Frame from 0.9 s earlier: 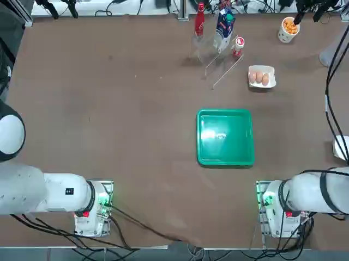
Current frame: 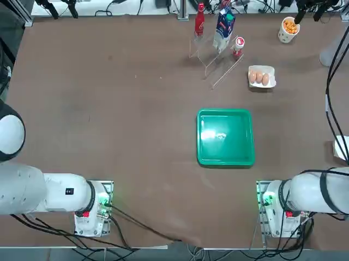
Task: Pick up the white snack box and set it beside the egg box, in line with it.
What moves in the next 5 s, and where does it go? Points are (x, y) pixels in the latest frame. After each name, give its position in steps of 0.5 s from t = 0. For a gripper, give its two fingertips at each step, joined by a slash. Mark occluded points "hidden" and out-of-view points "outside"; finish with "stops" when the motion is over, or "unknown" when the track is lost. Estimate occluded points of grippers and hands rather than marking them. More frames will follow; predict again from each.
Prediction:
white snack box: (346, 148) (346, 148) (346, 148) (346, 148) (346, 148) (346, 148) (346, 148) (346, 148) (348, 148) hidden (327, 68)
right gripper: (296, 23)/(316, 21) (300, 34)/(320, 31) (315, 52)/(335, 49) (333, 80)/(348, 78) (337, 115)/(348, 115) (334, 136)/(348, 137) (330, 144)/(345, 148) (330, 148)/(337, 151) (333, 149)/(337, 151) outside (310, 66)/(313, 65)

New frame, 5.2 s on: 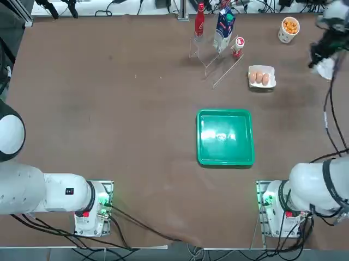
white snack box: (327, 68) (306, 74) (303, 77) (299, 76) (296, 77) stops
right gripper: (310, 66)/(313, 65) (291, 75)/(294, 74) (290, 78)/(292, 77) (285, 79)/(288, 78) (283, 80)/(289, 79) (287, 65)/(297, 64) (292, 44)/(306, 43) (297, 23)/(315, 23) (296, 20)/(316, 19) (294, 23)/(314, 22) (292, 27)/(311, 24)

